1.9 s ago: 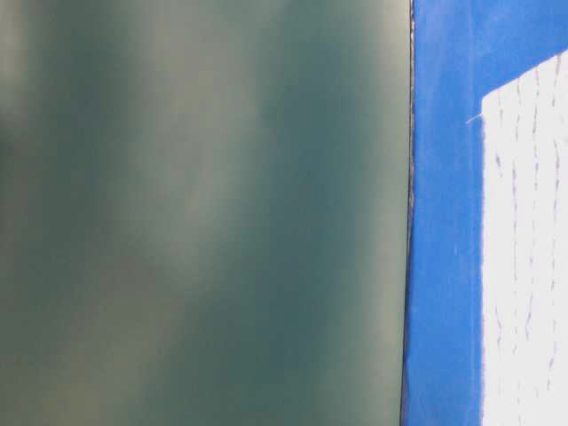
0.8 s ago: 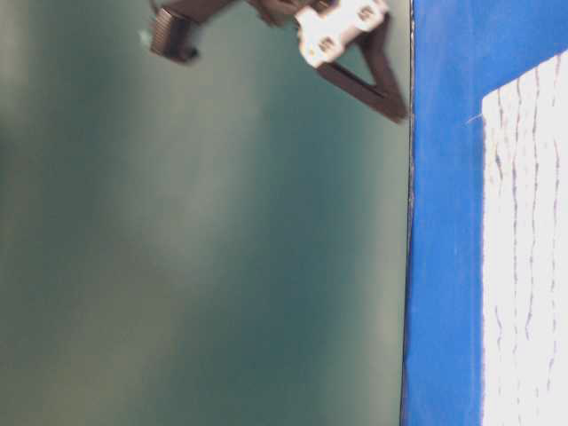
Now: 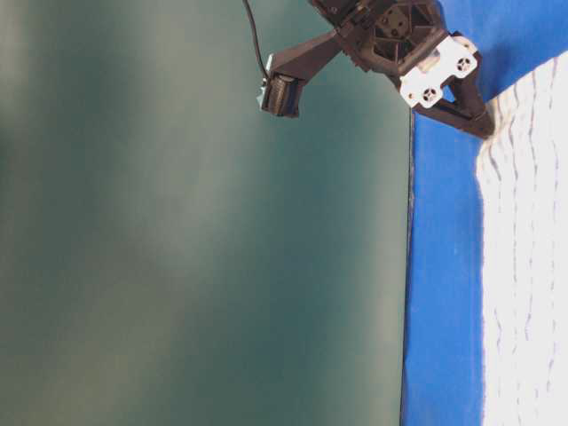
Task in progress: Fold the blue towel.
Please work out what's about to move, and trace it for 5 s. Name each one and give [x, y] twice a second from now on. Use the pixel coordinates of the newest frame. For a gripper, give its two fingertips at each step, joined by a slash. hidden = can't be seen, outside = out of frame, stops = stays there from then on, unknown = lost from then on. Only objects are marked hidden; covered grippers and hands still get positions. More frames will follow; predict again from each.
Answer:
white towel with blue stripes: [527, 247] [525, 248] [521, 249] [510, 250] [526, 214] [549, 188] [561, 113] [564, 110] [566, 115] stops
right gripper: [488, 136]/[490, 130] [481, 131]/[482, 129] [474, 125]/[475, 122] [454, 120]/[456, 116] [474, 94]/[477, 89] [526, 56]/[529, 50] [556, 35]/[560, 31] [538, 53]/[520, 61] [523, 75]/[497, 83] [566, 67]/[555, 70] [566, 69]/[566, 69]

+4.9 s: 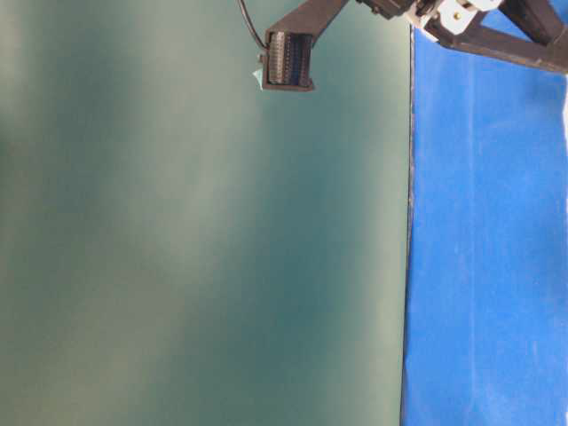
white towel with blue stripes: [566, 119] [566, 119] [503, 183] [444, 231] [448, 265] [454, 246] [464, 178] [476, 169] [488, 161] [493, 176] [497, 176]
right gripper: [566, 68]/[566, 68] [566, 70]/[566, 69] [439, 71]/[441, 68] [323, 72]/[328, 67] [311, 118]/[315, 114] [295, 152]/[299, 148] [284, 169]/[287, 165] [308, 176]/[311, 172] [332, 182]/[335, 179] [344, 202]/[346, 198] [348, 205]/[344, 199]
left gripper: outside outside outside outside outside outside [430, 161]/[422, 155] [478, 175]/[470, 170] [526, 189]/[518, 184] [556, 224]/[548, 218] [564, 225]/[552, 216]

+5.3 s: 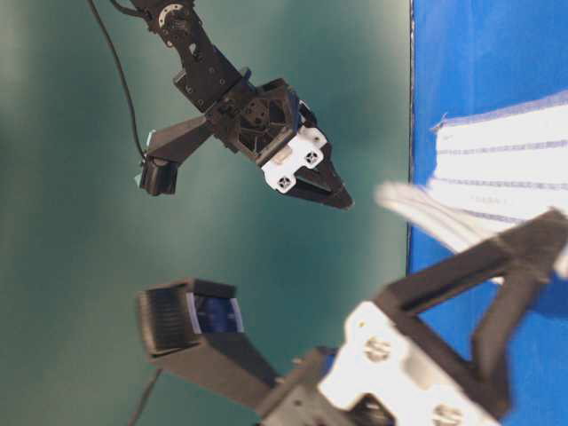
white towel with blue stripes: [499, 176] [506, 200] [506, 200] [506, 200] [506, 200] [506, 200] [506, 200] [505, 200] [492, 209] [482, 210] [488, 209]
right gripper: [350, 207]/[343, 199] [285, 159]/[286, 155] [259, 79]/[263, 76] [278, 77]/[287, 72] [319, 120]/[322, 115] [419, 138]/[421, 133] [448, 146]/[448, 132] [447, 147]/[447, 141] [406, 162]/[408, 158] [391, 159]/[394, 155] [413, 144]/[416, 140]
left gripper: [566, 226]/[555, 215] [370, 300]/[361, 292] [297, 338]/[290, 334] [299, 343]/[291, 337] [341, 279]/[332, 274] [420, 231]/[415, 227] [451, 231]/[448, 219] [448, 231]/[445, 225] [430, 248]/[427, 244] [392, 244]/[389, 240] [418, 251]/[413, 247]

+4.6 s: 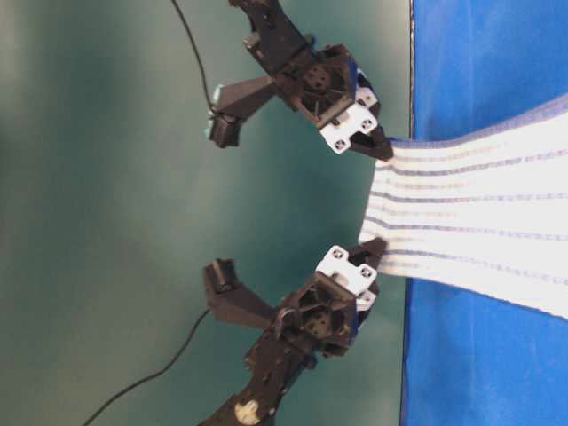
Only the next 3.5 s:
white towel with blue stripes: [479, 210] [490, 208] [506, 205] [524, 201] [527, 202] [526, 206] stops
right gripper: [388, 158]/[390, 154] [420, 140]/[423, 136] [459, 124]/[462, 120] [506, 116]/[499, 114] [514, 114]/[490, 118] [401, 84]/[384, 95] outside outside
left gripper: [384, 243]/[381, 240] [427, 254]/[422, 249] [478, 265]/[472, 261] [534, 277]/[513, 275] [540, 298]/[496, 295] [418, 365]/[394, 355] outside outside

